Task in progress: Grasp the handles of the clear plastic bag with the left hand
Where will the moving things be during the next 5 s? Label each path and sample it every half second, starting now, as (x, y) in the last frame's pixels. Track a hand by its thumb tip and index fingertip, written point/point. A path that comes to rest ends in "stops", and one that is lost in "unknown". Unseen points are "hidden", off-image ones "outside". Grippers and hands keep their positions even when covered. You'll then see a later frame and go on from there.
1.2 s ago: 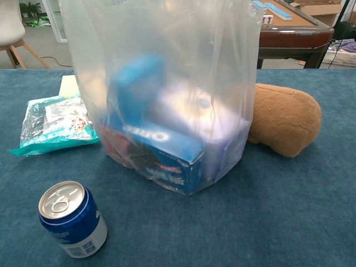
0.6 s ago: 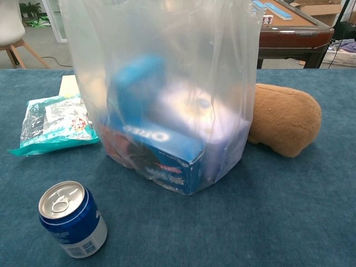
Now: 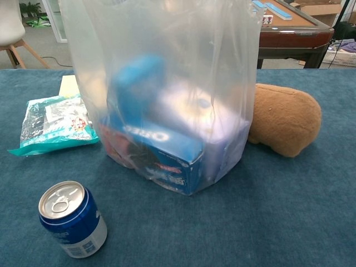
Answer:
clear plastic bag with groceries: (166, 86) (166, 86) (166, 86) (167, 86) (168, 87) (172, 91) (178, 95) (186, 96) (196, 94) (202, 96) (203, 98)
left robot hand: outside outside outside outside outside (159, 0)/(194, 1) (190, 0)/(224, 3) (214, 0)/(248, 2) (221, 0)/(258, 0) (237, 0)/(276, 0) (253, 0)/(295, 1)

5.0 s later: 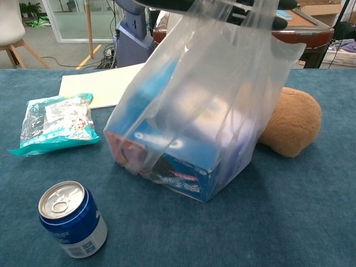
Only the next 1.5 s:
left robot hand: (253, 0)/(295, 1) (278, 0)/(323, 1) (267, 0)/(298, 1) outside

